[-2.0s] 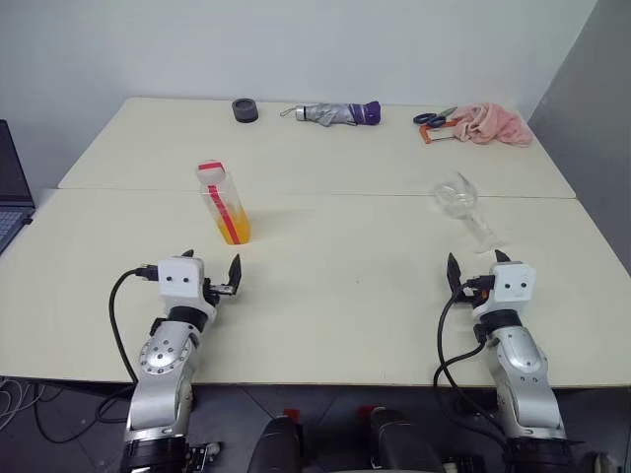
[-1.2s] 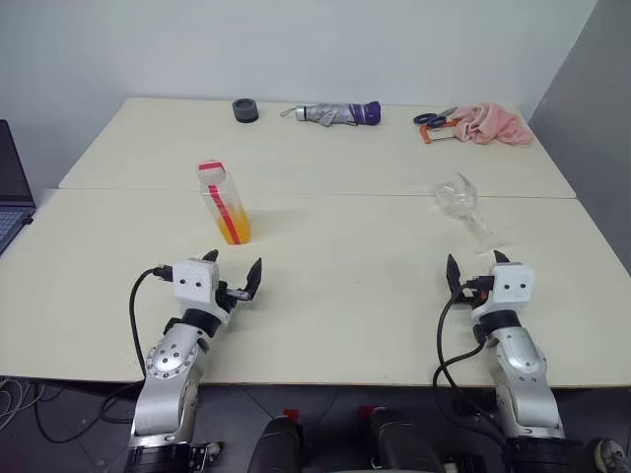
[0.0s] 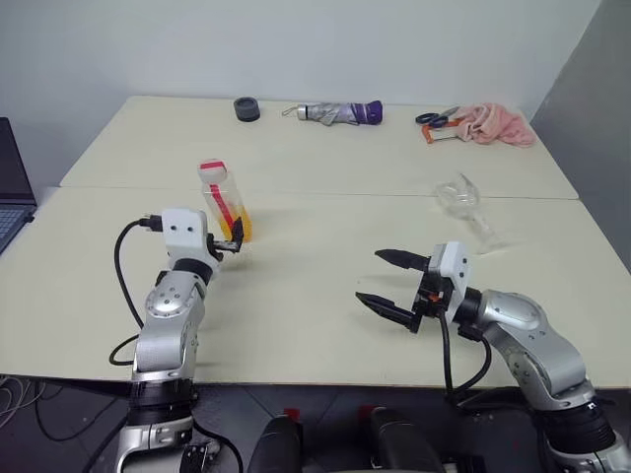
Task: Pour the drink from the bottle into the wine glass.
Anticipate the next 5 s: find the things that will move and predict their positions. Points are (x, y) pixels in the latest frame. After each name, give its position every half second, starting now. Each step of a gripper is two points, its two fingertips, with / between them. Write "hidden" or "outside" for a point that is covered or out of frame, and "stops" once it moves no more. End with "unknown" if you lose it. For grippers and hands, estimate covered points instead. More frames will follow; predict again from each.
clear bottle with orange drink: (224, 205) (224, 205) (224, 205) (225, 205) (228, 204) (232, 205) (267, 218) (314, 245) (333, 251) (343, 256) (344, 257)
bottle cap with red stripe: (212, 171) (212, 171) (212, 171) (214, 171) (218, 170) (224, 171) (260, 185) (314, 216) (335, 225) (346, 229) (348, 230)
left gripper: (193, 214)/(240, 217) (200, 193)/(247, 196) (205, 182)/(253, 185) (206, 179)/(250, 182) (212, 178)/(246, 181) (216, 180)/(246, 182) (258, 189)/(284, 199) (323, 219)/(338, 237) (348, 235)/(350, 257) (357, 239)/(360, 263) (362, 240)/(367, 264)
right gripper: (355, 294)/(375, 252) (350, 290)/(369, 247) (345, 283)/(365, 240) (341, 279)/(361, 236) (340, 276)/(359, 233) (340, 276)/(360, 233) (354, 274)/(377, 236) (359, 269)/(385, 233) (328, 245)/(354, 204) (317, 233)/(342, 200) (326, 239)/(336, 210)

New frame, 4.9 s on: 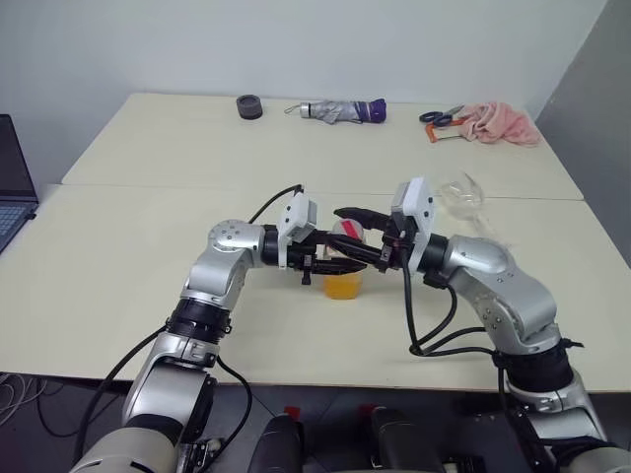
clear bottle with orange drink: (344, 259) (346, 250) (345, 240) (344, 237) (345, 237) (347, 242) (348, 240) (347, 235) (346, 233) (347, 233) (342, 240)
bottle cap with red stripe: (347, 233) (350, 222) (348, 210) (347, 209) (349, 209) (351, 215) (352, 210) (352, 206) (353, 205) (353, 206) (347, 211)
left gripper: (362, 242)/(368, 265) (363, 232)/(365, 258) (364, 220)/(369, 241) (362, 218)/(367, 239) (364, 218)/(368, 240) (365, 223)/(366, 249) (366, 220)/(370, 243) (367, 214)/(373, 237) (366, 211)/(373, 234) (366, 212)/(373, 234) (362, 221)/(365, 246)
right gripper: (324, 236)/(333, 212) (333, 249)/(345, 205) (328, 218)/(365, 190) (323, 216)/(356, 193) (330, 212)/(352, 194) (331, 237)/(347, 202) (331, 234)/(359, 199) (325, 220)/(365, 192) (324, 210)/(365, 186) (331, 198)/(358, 184) (328, 215)/(336, 192)

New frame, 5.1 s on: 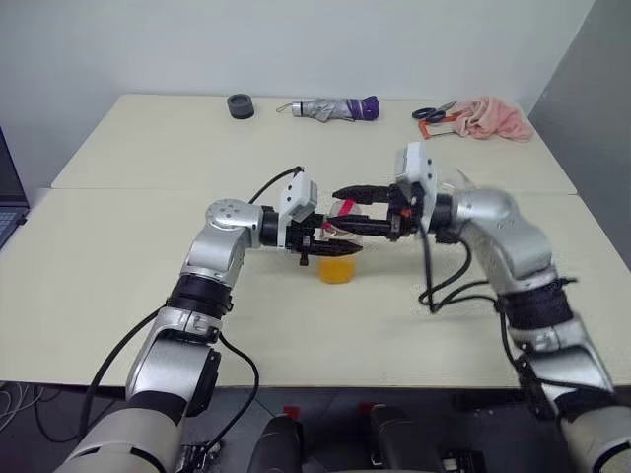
clear bottle with orange drink: (340, 241) (335, 230) (334, 231) (331, 235) stops
bottle cap with red stripe: (345, 212) (337, 197) (335, 198) (333, 202) (334, 203) (334, 204) stops
left gripper: (361, 224)/(363, 248) (354, 209)/(359, 233) (353, 210)/(357, 235) (350, 215)/(353, 240) stops
right gripper: (326, 220)/(331, 194) (346, 234)/(360, 196) (331, 217)/(358, 179) (313, 217)/(342, 181) (317, 211)/(347, 180) (327, 218)/(356, 185) (346, 218)/(374, 187) (340, 221)/(367, 187) (330, 218)/(357, 185) (328, 221)/(355, 186) (331, 236)/(354, 197)

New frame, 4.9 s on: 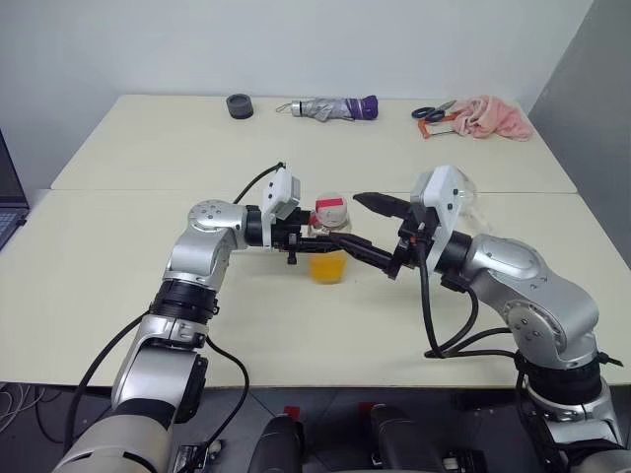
clear bottle with orange drink: (329, 239) (331, 240) (333, 240) (334, 242) (335, 243) (333, 247) (330, 245) (322, 232) (268, 207) (224, 196) (213, 195)
bottle cap with red stripe: (331, 208) (332, 207) (334, 207) (335, 208) (336, 210) (339, 202) (400, 235) (458, 280) hidden hidden hidden
left gripper: (348, 219)/(353, 242) (350, 219)/(355, 242) (352, 219)/(357, 243) (353, 221)/(357, 245) (354, 222)/(357, 247) (352, 227)/(356, 251) (349, 225)/(353, 249) (338, 210)/(345, 231) (267, 181)/(289, 196) (213, 170)/(240, 177) (195, 173)/(236, 185)
right gripper: (328, 235)/(352, 196) (340, 241)/(364, 198) (340, 243)/(360, 200) (329, 235)/(349, 193) (318, 227)/(337, 187) (319, 212)/(334, 181) (381, 237)/(397, 219) (437, 280)/(467, 263) (355, 251)/(383, 218) (294, 241)/(320, 203) (281, 246)/(306, 207)

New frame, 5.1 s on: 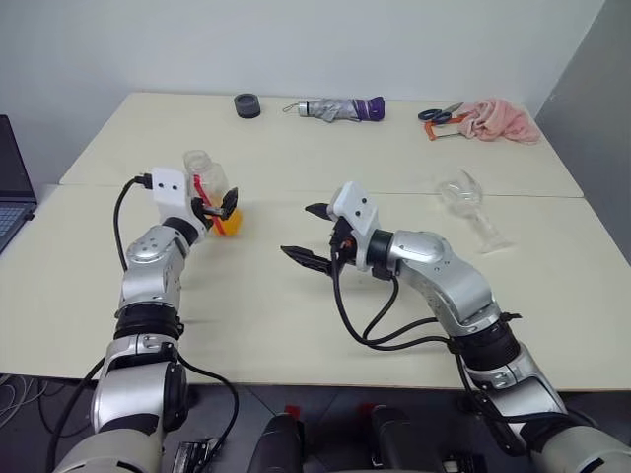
clear wine glass: (468, 210) (468, 210) (468, 210) (468, 210) (468, 210) (464, 207) (456, 206) (438, 181) (373, 164) (375, 192) (375, 195)
left gripper: (192, 174)/(237, 187) (194, 205)/(241, 209) (186, 237)/(232, 242) (253, 256)/(282, 279) (328, 261)/(339, 307) (346, 260)/(352, 310) (338, 251)/(348, 298) (309, 230)/(331, 262) (287, 213)/(314, 240) (290, 218)/(314, 244) (282, 219)/(308, 248)
right gripper: (280, 247)/(305, 208) (292, 260)/(314, 223) (320, 282)/(344, 244) (383, 252)/(409, 225) (443, 223)/(471, 204) (463, 229)/(475, 218) (470, 228)/(476, 222) (447, 211)/(452, 205) (375, 202)/(383, 198) (374, 224)/(382, 221) (369, 227)/(378, 223)

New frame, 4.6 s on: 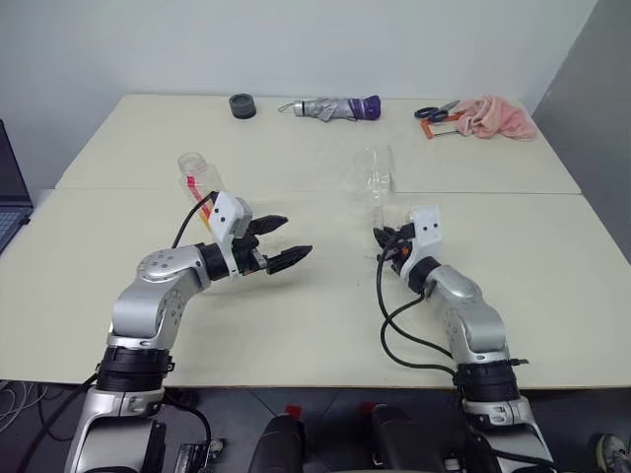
clear wine glass: (374, 195) (375, 196) (376, 196) (361, 191) (345, 199) (329, 207) (322, 211) stops
left gripper: (289, 219)/(314, 246) (281, 220)/(306, 248) (272, 220)/(299, 250) (262, 216)/(290, 246) (256, 213)/(287, 241) (251, 209)/(283, 237) (243, 218)/(277, 244) (229, 245)/(265, 264) (176, 243)/(222, 246) (177, 215)/(221, 224) (187, 202)/(229, 212)
right gripper: (374, 229)/(382, 226) (368, 227)/(377, 223) (363, 224)/(373, 220) (346, 221)/(358, 214) (330, 230)/(347, 220) (313, 240)/(335, 225) (315, 260)/(342, 236) (343, 295)/(364, 261) (346, 316)/(361, 271) (338, 311)/(354, 263) (332, 305)/(347, 256)

